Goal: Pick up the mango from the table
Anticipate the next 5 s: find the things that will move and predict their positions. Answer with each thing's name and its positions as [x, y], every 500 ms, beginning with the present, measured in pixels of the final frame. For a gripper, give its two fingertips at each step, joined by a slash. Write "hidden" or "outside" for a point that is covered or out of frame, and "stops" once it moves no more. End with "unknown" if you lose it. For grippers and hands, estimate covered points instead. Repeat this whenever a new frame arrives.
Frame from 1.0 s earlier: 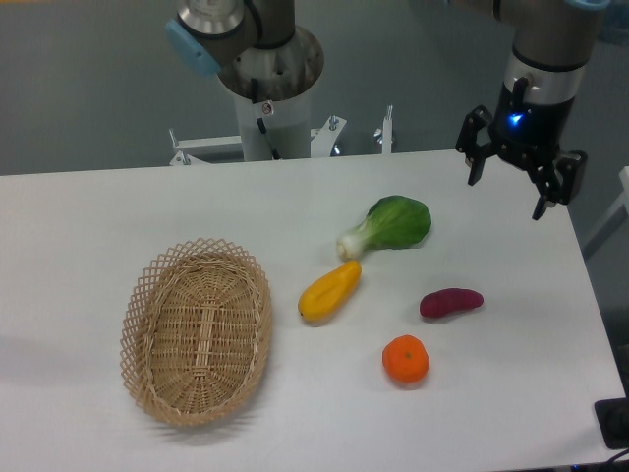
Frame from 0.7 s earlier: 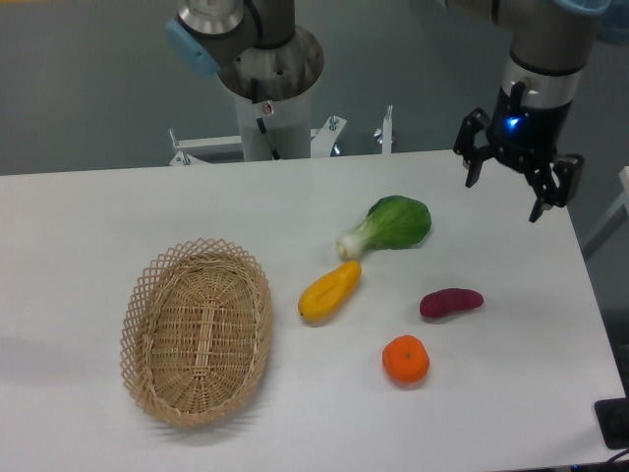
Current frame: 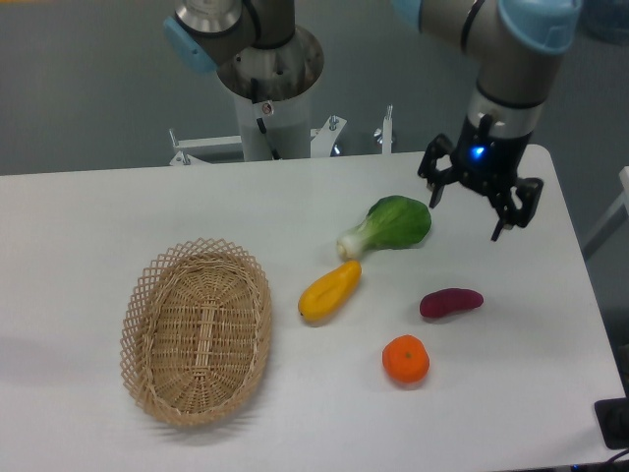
yellow mango: [329, 292] [329, 292] [329, 292] [329, 292] [329, 292] [329, 292] [328, 291] [333, 295] [363, 298] [414, 287] [458, 255]
gripper: [492, 233]/[435, 203] [434, 270]/[383, 243] [365, 298]/[318, 270] [346, 301]/[303, 274] [338, 309]/[297, 282] [340, 310]/[300, 284] [334, 308]/[306, 289] [335, 310]/[311, 294] [368, 314]/[340, 300] [427, 301]/[392, 289] [472, 268]/[435, 254]

